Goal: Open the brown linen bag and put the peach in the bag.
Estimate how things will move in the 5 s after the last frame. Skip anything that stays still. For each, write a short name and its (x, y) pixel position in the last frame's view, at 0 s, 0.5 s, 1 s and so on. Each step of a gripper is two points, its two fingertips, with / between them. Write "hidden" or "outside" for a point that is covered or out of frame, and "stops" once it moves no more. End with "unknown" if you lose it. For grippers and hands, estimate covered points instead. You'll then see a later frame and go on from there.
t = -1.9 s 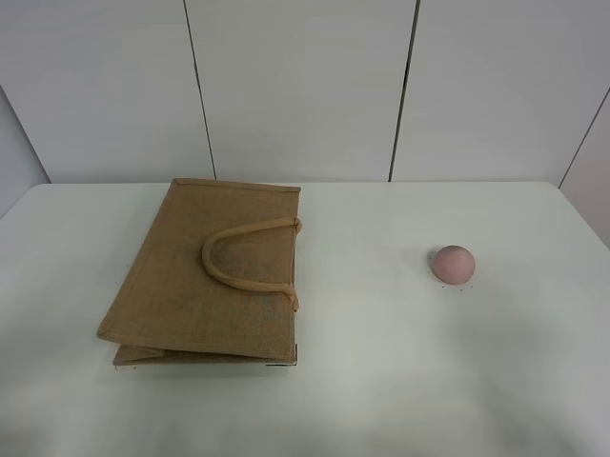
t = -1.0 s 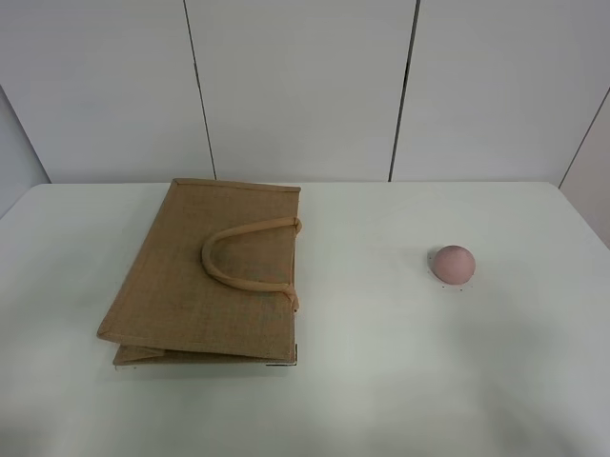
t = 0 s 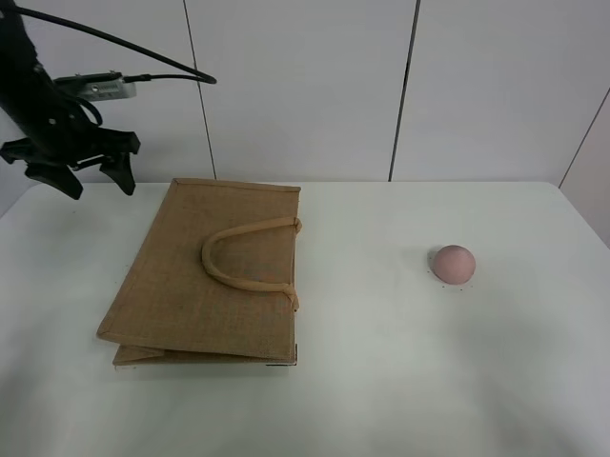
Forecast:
brown linen bag: (212, 272) (212, 272) (212, 272) (212, 273) (213, 274) (212, 273) (212, 268) (219, 258) (231, 247) (238, 240) (242, 243)
left gripper: (76, 199)/(130, 195) (175, 225)/(223, 225) (182, 239)/(229, 241) (189, 258)/(232, 260) (200, 266)/(225, 268) (203, 254)/(211, 256) (180, 199)/(190, 202) (165, 136)/(177, 139) (163, 91)/(176, 94) (163, 63)/(177, 67) (169, 67)/(182, 70)

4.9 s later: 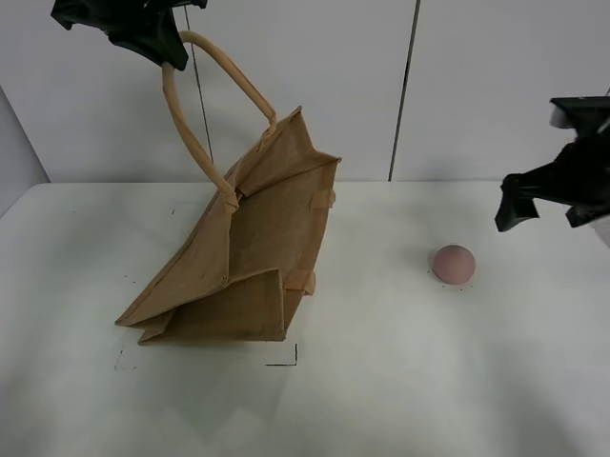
pink peach: (454, 265) (454, 265) (454, 265) (451, 253) (435, 208) (377, 154) (324, 194) (272, 235) (249, 254) (242, 262) (242, 262)
right gripper: (500, 230)/(573, 227) (437, 255)/(491, 249) (429, 267)/(483, 262) (438, 256)/(465, 251) (429, 215)/(439, 208) (367, 167)/(373, 156) (313, 206)/(314, 194) (258, 245)/(256, 231) (262, 238)/(265, 223) (303, 205)/(317, 191) (410, 201)/(459, 187)

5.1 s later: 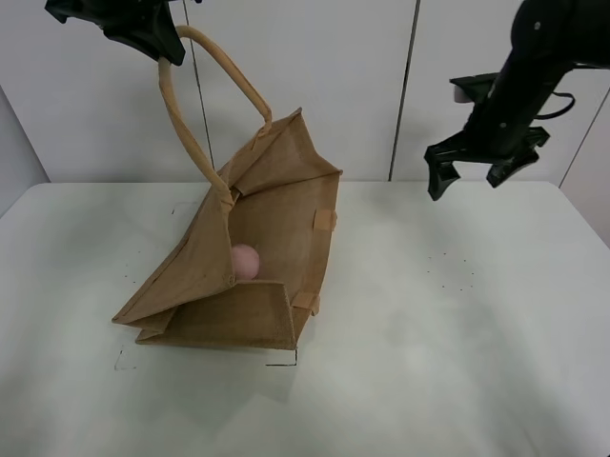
brown linen bag: (242, 248) (242, 248) (242, 248) (242, 248) (242, 248) (242, 248) (242, 250) (243, 262) (244, 272) stops
left gripper: (165, 62)/(179, 65) (165, 62)/(179, 65) (165, 62)/(179, 65) (165, 62)/(179, 65) (165, 62)/(179, 65) (165, 62)/(179, 65) (173, 79)/(187, 82) (208, 151)/(221, 154) (231, 211)/(252, 212) (202, 211)/(239, 212) (123, 203)/(161, 201)
right gripper: (435, 200)/(494, 187) (505, 209)/(572, 209) (530, 266)/(587, 267) (591, 390)/(606, 390) outside outside outside outside outside outside outside

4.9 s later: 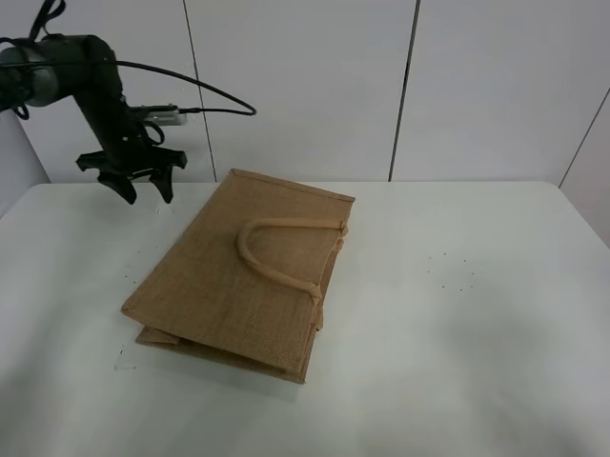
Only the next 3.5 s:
left gripper: (132, 204)/(169, 203) (95, 200)/(137, 197) (73, 198)/(117, 193) outside outside outside outside outside

